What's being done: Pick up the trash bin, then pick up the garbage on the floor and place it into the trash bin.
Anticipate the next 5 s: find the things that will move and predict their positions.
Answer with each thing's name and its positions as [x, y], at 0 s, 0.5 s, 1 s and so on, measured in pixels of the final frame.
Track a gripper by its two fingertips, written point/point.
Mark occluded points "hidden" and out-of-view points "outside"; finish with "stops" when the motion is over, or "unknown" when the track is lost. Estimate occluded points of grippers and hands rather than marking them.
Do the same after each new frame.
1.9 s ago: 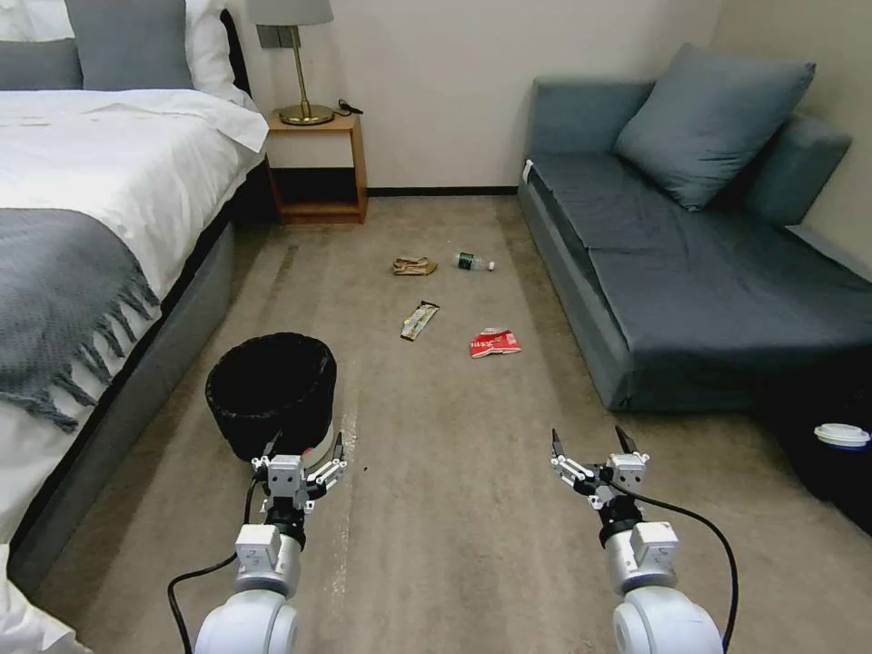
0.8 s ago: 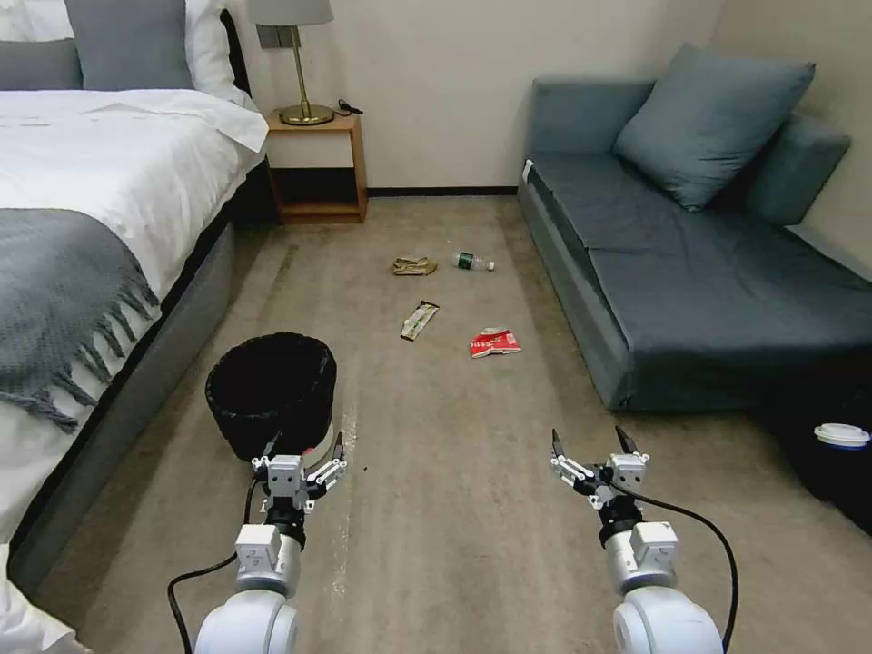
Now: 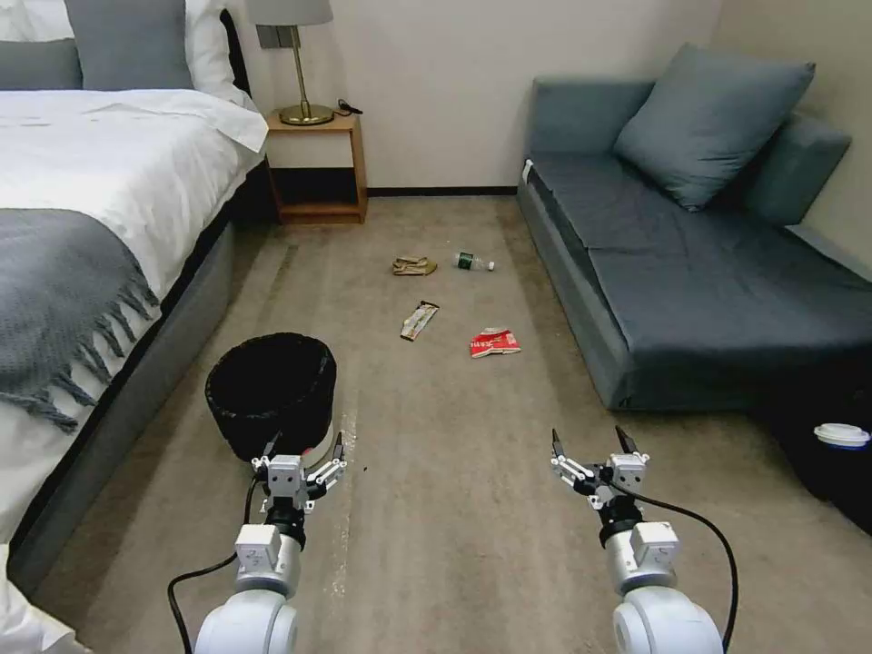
robot's left gripper: [280, 435]/[341, 436] [280, 435]/[341, 436] [280, 435]/[341, 436] [280, 435]/[341, 436] [280, 435]/[341, 436] [231, 458]/[301, 450] [147, 480]/[234, 457] [115, 462]/[200, 439] [80, 413]/[153, 386] [172, 407]/[226, 385] [209, 417]/[257, 395]
robot's right gripper: [619, 430]/[557, 431] [619, 430]/[557, 431] [619, 430]/[557, 431] [619, 430]/[557, 431] [619, 430]/[557, 431] [597, 426]/[536, 426] [570, 455]/[509, 456] [584, 440]/[524, 439] [602, 438]/[540, 433] [641, 449]/[575, 438] [658, 442]/[590, 429]

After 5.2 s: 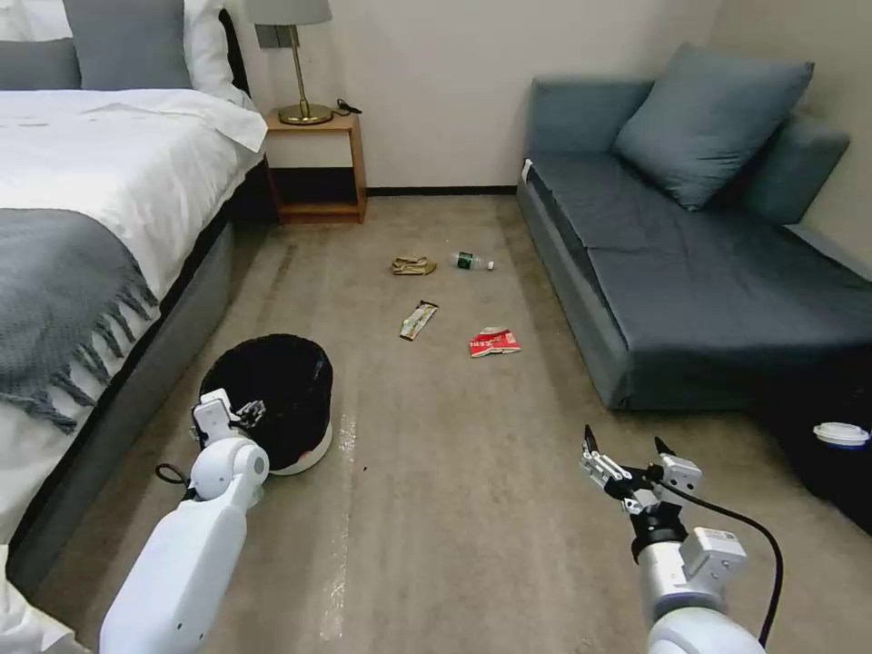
trash bin with black liner: [268, 403] [270, 406] [271, 410] [248, 417] [219, 426] [227, 428] [231, 431] [228, 435] [230, 437] stops
yellow and white snack wrapper: [420, 320] [420, 320] [420, 320] [420, 320] [420, 320] [419, 322] [417, 329] [417, 342] [414, 361] [412, 385] [410, 410]
red and white snack bag: [495, 342] [495, 342] [495, 342] [495, 342] [495, 342] [494, 344] [494, 353] [497, 367] [499, 389] [502, 417] [506, 448]
robot's left gripper: [203, 425]/[246, 406] [212, 434]/[232, 427] [209, 428]/[215, 425] [181, 421]/[185, 420] [151, 419]/[154, 418] [163, 419]/[166, 418] [168, 420]/[171, 419] [161, 426]/[164, 426] [165, 430]/[168, 429] [170, 428]/[173, 427] [173, 430]/[176, 429]
robot's right gripper: [658, 440]/[590, 427] [652, 441]/[586, 427] [648, 444]/[583, 428] [636, 446]/[573, 430] [622, 443]/[561, 429] [615, 437]/[556, 424] [616, 438]/[557, 425] stops

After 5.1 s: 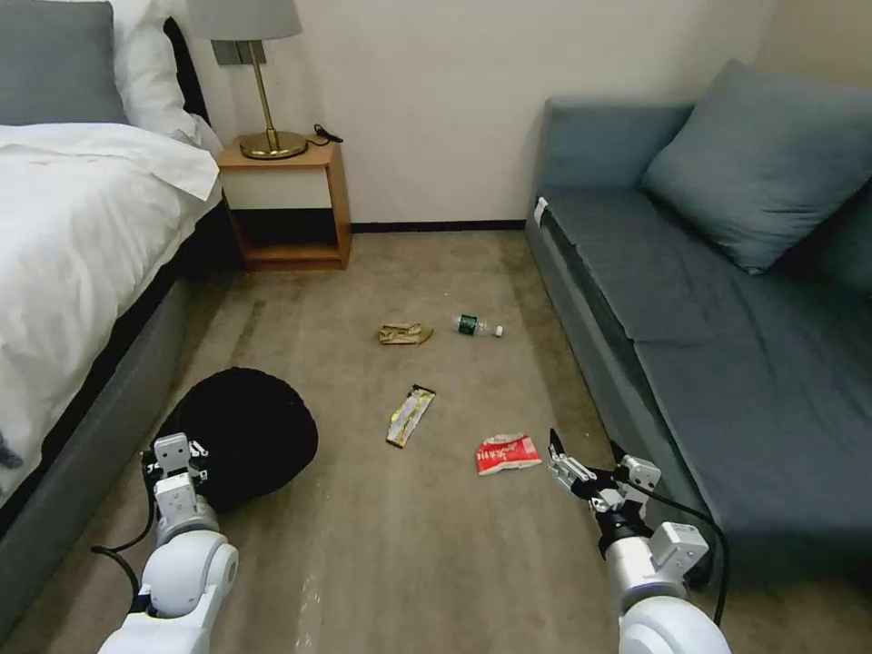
trash bin with black liner: [236, 439] [234, 441] [232, 443] [234, 437] [228, 454] [199, 458] [170, 463] [170, 469] [163, 472] stops
yellow and white snack wrapper: [410, 416] [411, 446] [409, 478] [409, 499] stops
red and white snack bag: [507, 454] [514, 490] [520, 529] [525, 553] stops
robot's left gripper: [174, 430]/[177, 430] [172, 432]/[175, 431] [168, 434]/[170, 434] [170, 430]/[173, 430] [159, 444]/[162, 443] [96, 463]/[99, 463] [86, 464]/[90, 463] [83, 471]/[87, 470] stops
robot's right gripper: [613, 444]/[555, 432] [612, 447]/[554, 435] [608, 451]/[549, 440] [587, 454]/[530, 448] [535, 424]/[485, 433] [469, 412]/[428, 427] [447, 469]/[408, 487] [417, 483]/[378, 507] [415, 480]/[378, 507] [426, 486]/[391, 510] [421, 494]/[392, 516]

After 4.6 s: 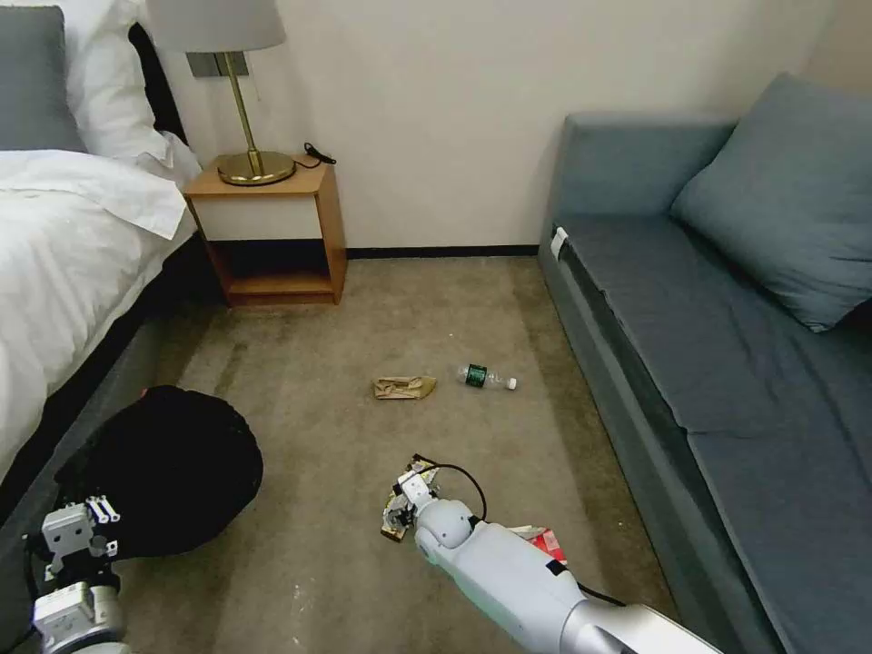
trash bin with black liner: [163, 471] [163, 472] [163, 472] [166, 472] [187, 470] [241, 460] [261, 463] [262, 467] [261, 470] [265, 472] [267, 475]
yellow and white snack wrapper: [409, 499] [415, 497] [420, 495] [421, 486] [403, 449] [309, 455] [308, 463] [299, 473] [281, 484] stops
robot's left gripper: [77, 474]/[81, 473] [77, 474]/[81, 472] [74, 475]/[77, 473] [75, 475]/[79, 474] [100, 475]/[103, 474] [185, 451]/[188, 451] [203, 458]/[206, 458] [215, 460]/[218, 459] [197, 465]/[200, 465] [207, 466]/[210, 466] [205, 468]/[208, 467]
robot's right gripper: [424, 487]/[391, 510] [424, 496]/[395, 517] [414, 506]/[403, 515] [417, 500]/[413, 503] [396, 459]/[391, 461] [307, 449]/[304, 451] [311, 465]/[307, 467] [318, 447]/[288, 458] [362, 455]/[314, 483] [486, 479]/[450, 513] [530, 517]/[498, 554]

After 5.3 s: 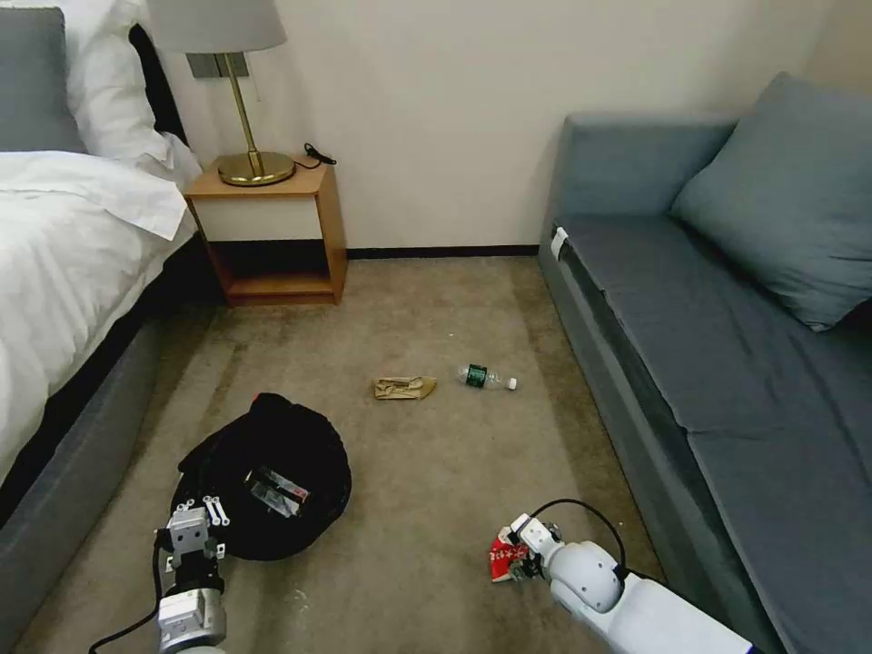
trash bin with black liner: [263, 478] [260, 480] [258, 482] [255, 484] [258, 482] [278, 477] [291, 473] [286, 467] [262, 468] [245, 474] [243, 477]
yellow and white snack wrapper: [277, 492] [275, 493] [273, 495] [270, 496] [272, 493] [293, 491] [304, 488] [300, 487] [277, 492] [257, 495] [255, 498]
red and white snack bag: [525, 553] [521, 552] [501, 532] [473, 501] [420, 461] [355, 453] [333, 456] [314, 467] [281, 485] [260, 492] [258, 495]
robot's left gripper: [200, 471]/[203, 470] [195, 475]/[198, 475] [187, 477]/[190, 476] [184, 479]/[187, 479] [193, 478]/[196, 478] [219, 473]/[222, 472] [237, 463]/[240, 463] [226, 459]/[229, 458] [188, 462]/[191, 462] [181, 469]/[184, 468] [181, 474]/[184, 474]
robot's right gripper: [539, 529]/[509, 563] [532, 533]/[518, 547] [521, 538]/[520, 539] [499, 516]/[499, 516] [430, 451]/[430, 452] [364, 440]/[364, 440] [347, 446]/[346, 446] [339, 434]/[315, 451] [407, 412]/[361, 436] [470, 420]/[428, 436] [464, 419]/[422, 436]

